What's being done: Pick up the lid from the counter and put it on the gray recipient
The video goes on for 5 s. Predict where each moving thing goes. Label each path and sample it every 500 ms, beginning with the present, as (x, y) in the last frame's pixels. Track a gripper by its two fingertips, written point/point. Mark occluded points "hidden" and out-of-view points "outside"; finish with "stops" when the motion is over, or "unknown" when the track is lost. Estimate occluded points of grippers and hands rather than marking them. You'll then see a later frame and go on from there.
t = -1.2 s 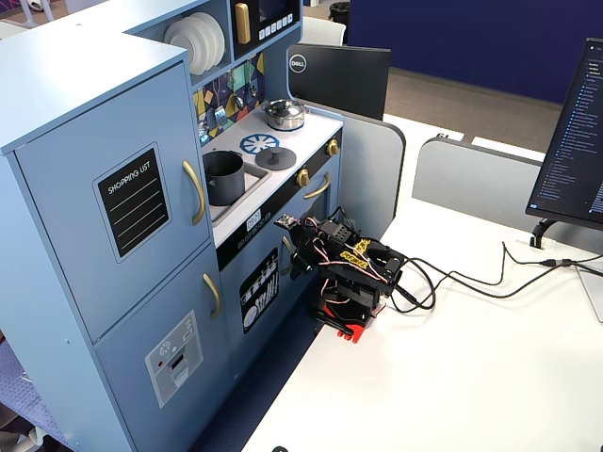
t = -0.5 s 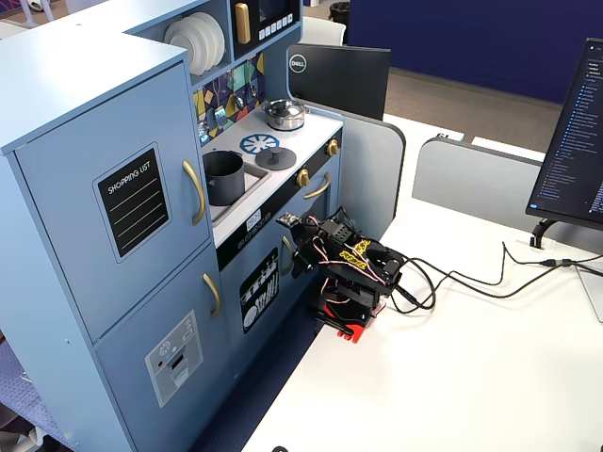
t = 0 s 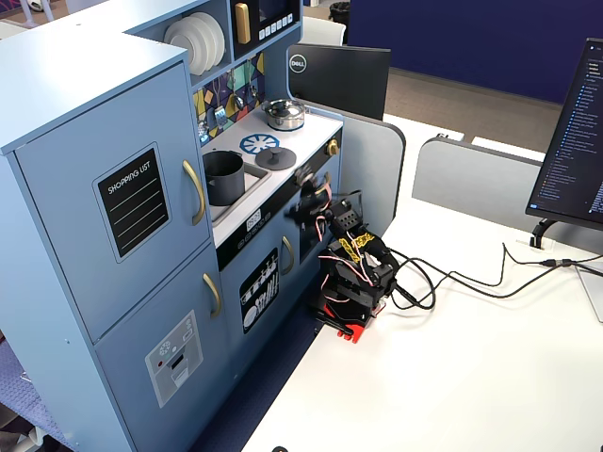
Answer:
gray round lid: (275, 158) (275, 158) (275, 158) (275, 159) (275, 159) (272, 155) (256, 142) (226, 151) (221, 160) stops
black robot gripper: (285, 215)/(291, 209) (280, 161)/(302, 156) (270, 159)/(291, 153) (264, 158)/(282, 153) (265, 157)/(277, 153) (265, 152)/(272, 149) (251, 139)/(257, 136) (221, 147)/(227, 142) (215, 156)/(220, 152) (213, 159)/(218, 154) (210, 160)/(216, 154)

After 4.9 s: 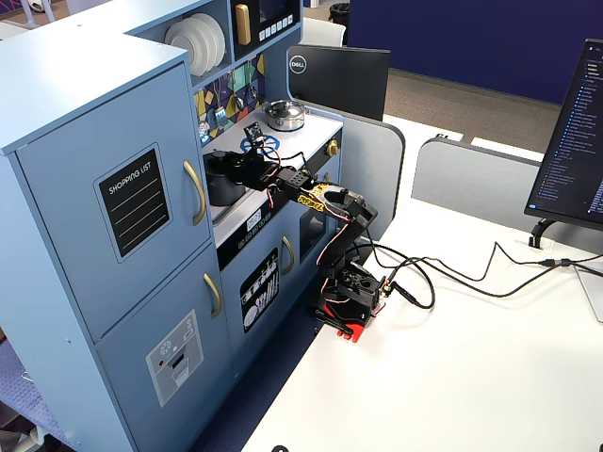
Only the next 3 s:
black robot gripper: (210, 160)/(216, 154) (209, 160)/(216, 153) (214, 166)/(226, 153) (232, 190)/(243, 177) (257, 226)/(265, 217) (282, 263)/(286, 258) (292, 278)/(295, 274)

